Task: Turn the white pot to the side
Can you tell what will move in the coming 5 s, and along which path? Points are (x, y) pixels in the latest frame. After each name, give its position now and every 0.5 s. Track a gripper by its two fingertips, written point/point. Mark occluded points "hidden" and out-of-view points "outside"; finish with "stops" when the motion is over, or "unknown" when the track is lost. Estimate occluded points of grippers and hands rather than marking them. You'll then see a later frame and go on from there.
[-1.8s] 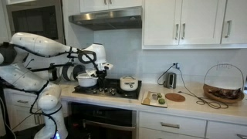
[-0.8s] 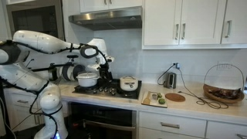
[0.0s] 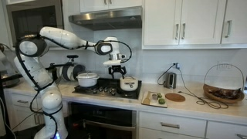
gripper: (123, 79)/(114, 79) (128, 77)/(119, 79) (131, 79)/(122, 81) (134, 80)/(126, 82) (135, 83)/(128, 83) (136, 84)/(129, 84) (136, 85)/(128, 84) (134, 86)/(127, 85) (133, 86)/(128, 86) (132, 86)/(129, 86) (131, 88)/(131, 88)

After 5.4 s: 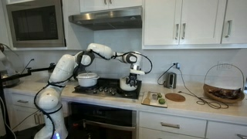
gripper: (131, 88)/(131, 88) (131, 88)/(131, 88) (131, 88)/(131, 88) (130, 88)/(130, 88) (129, 88)/(129, 88) (132, 86)/(126, 84) (131, 85)/(122, 83) (130, 84)/(122, 82) (133, 82)/(125, 82) stops

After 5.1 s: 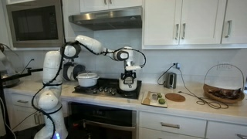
gripper: (133, 83)/(125, 84) (131, 83)/(123, 85) (131, 84)/(126, 85) (131, 85)/(128, 85) (131, 85)/(128, 85) (130, 85)/(128, 85) (129, 85)/(126, 85) (128, 85)/(125, 85) (126, 85)/(124, 85) stops

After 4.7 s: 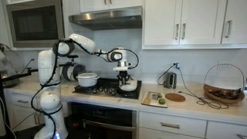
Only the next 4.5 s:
gripper: (126, 85)/(123, 85) (125, 85)/(123, 85) (125, 85)/(123, 85) (125, 85)/(123, 84) (125, 85)/(123, 85) (128, 85)/(123, 85) (128, 85)/(121, 85) (126, 82)/(119, 81) (126, 76)/(119, 75) (127, 74)/(119, 73)

